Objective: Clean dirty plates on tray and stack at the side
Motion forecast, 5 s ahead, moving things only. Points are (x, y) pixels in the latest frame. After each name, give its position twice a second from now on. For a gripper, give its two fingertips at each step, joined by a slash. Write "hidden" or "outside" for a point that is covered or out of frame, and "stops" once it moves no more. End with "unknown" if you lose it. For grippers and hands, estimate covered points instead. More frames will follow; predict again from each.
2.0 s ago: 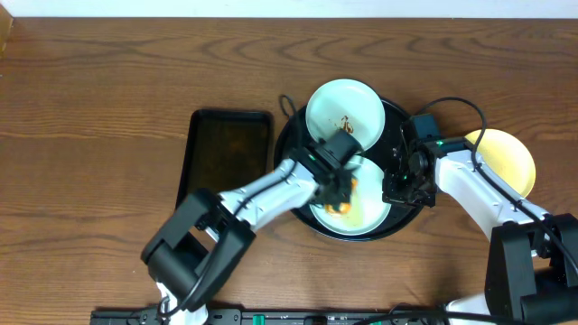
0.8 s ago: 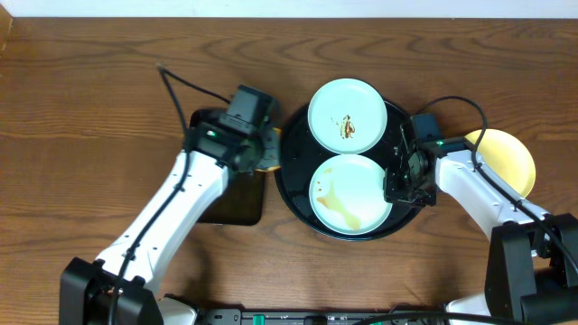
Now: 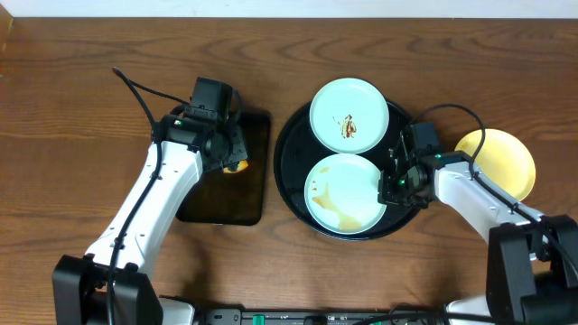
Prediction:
pale green plate: (345, 193) (372, 181) (391, 167) (402, 153) (405, 143) (417, 142) (453, 145) (514, 150) (538, 186) (564, 217) (568, 222)
robot's right gripper: (384, 198)/(384, 198) (413, 178)/(413, 178) (437, 172)/(437, 172) (433, 141)/(433, 141) (429, 129)/(429, 129) (444, 136)/(444, 136) (499, 154)/(499, 154) (557, 169)/(557, 169) (533, 149)/(554, 169) (523, 164)/(537, 177) (529, 191)/(543, 204)

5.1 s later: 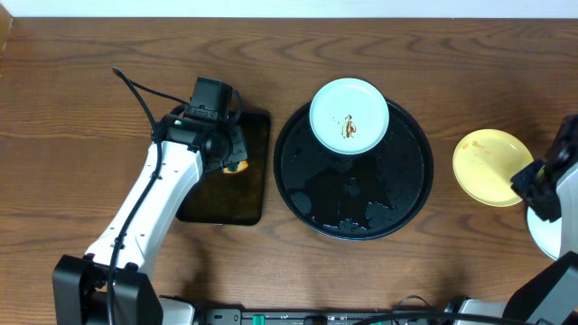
pale green plate: (569, 223) (572, 223) (568, 222) (571, 222) (564, 224) (547, 250) (541, 255) (539, 238) (544, 190) (529, 144) (498, 167)
robot's right gripper: (527, 196)/(541, 211) (519, 210)/(535, 226) (531, 204)/(548, 223) (522, 213)/(540, 231) (521, 218)/(537, 231) (518, 223)/(518, 223) (507, 226)/(507, 226) (509, 199)/(509, 199) (512, 157)/(512, 157) (492, 132)/(492, 132) (464, 143)/(472, 145)

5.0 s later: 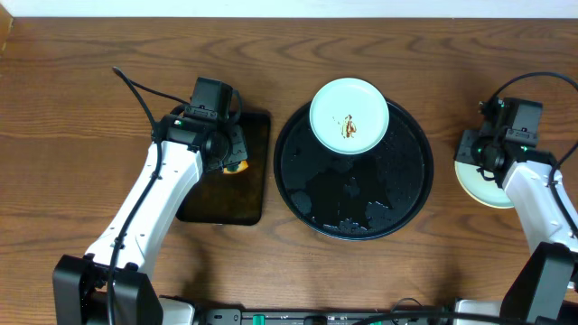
pale green plate: (350, 116) (350, 116) (350, 116) (350, 116) (350, 116) (349, 126) (340, 154) (325, 179) (322, 181) stops
orange and green sponge: (235, 153) (235, 153) (235, 153) (235, 153) (235, 153) (235, 153) (252, 153) (296, 156) (333, 173) (334, 180) (320, 174)
robot's left gripper: (226, 154)/(231, 153) (226, 154)/(231, 153) (228, 154)/(229, 153) (228, 154)/(229, 153) (228, 154)/(229, 153) (228, 154)/(229, 154) (241, 148)/(243, 148) (291, 157)/(293, 157) (333, 174)/(335, 174) (334, 185)/(336, 184) (332, 189)/(334, 189)
robot's right gripper: (464, 143)/(472, 145) (422, 134)/(436, 134) (390, 108)/(405, 106) (375, 110)/(390, 110) (378, 121)/(390, 122) (383, 131)/(383, 131) (383, 166)/(383, 166) (362, 179)/(362, 179) stops

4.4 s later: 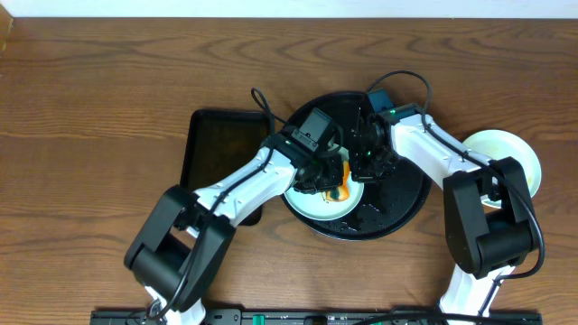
orange and green sponge: (337, 181) (323, 176) (308, 170) (289, 164) (251, 157) (239, 156) (225, 164) (215, 172) (235, 174) (244, 171) (240, 172)
robot's left gripper: (335, 182)/(337, 182) (335, 189)/(337, 189) (310, 184)/(311, 184) (290, 159)/(292, 159) (242, 157)/(244, 157) (232, 156)/(233, 155) (220, 171)/(221, 171) (206, 175)/(208, 175) (239, 174)/(240, 173) (231, 172)/(232, 171) (232, 176)/(233, 175)

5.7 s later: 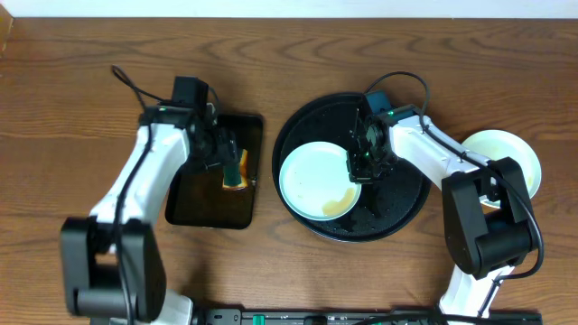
pale green plate: (320, 181) (332, 168) (355, 149) (380, 138) (382, 128) (386, 125) (408, 128) (488, 137) (501, 162) (499, 167) (498, 167)
robot's left gripper: (202, 163)/(233, 157) (194, 172)/(228, 165) (194, 173)/(229, 165) (194, 172)/(229, 165) (194, 172)/(229, 165) (194, 172)/(229, 165) (194, 172)/(229, 165) (194, 172)/(229, 165) (194, 172)/(229, 165) (194, 172)/(229, 165) (183, 175)/(219, 169)
robot's right gripper: (358, 181)/(358, 181) (363, 173)/(363, 173) (399, 137)/(399, 137) (415, 124)/(415, 124) (409, 117)/(409, 117) (410, 115)/(410, 115) (460, 120)/(460, 120) (540, 149)/(540, 149) (558, 169)/(559, 170) (529, 159)/(546, 173) (455, 149)/(496, 163)

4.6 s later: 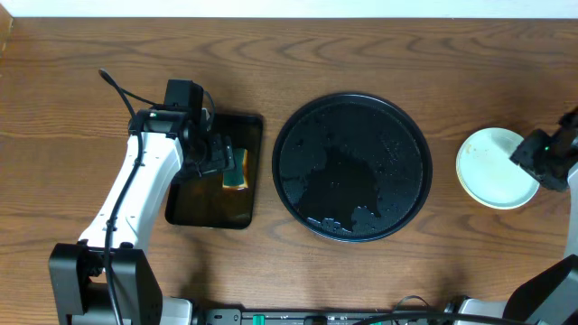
robot's left gripper: (194, 170)/(229, 163) (180, 186)/(217, 181) (169, 182)/(208, 176) (156, 193)/(198, 187) stops
robot's right gripper: (514, 154)/(533, 168) (447, 155)/(491, 167) (446, 163)/(495, 171) (447, 195)/(499, 203) (445, 201)/(496, 209) (445, 194)/(498, 199) (432, 181)/(487, 176) (420, 184)/(471, 178) (415, 188)/(465, 181) stops

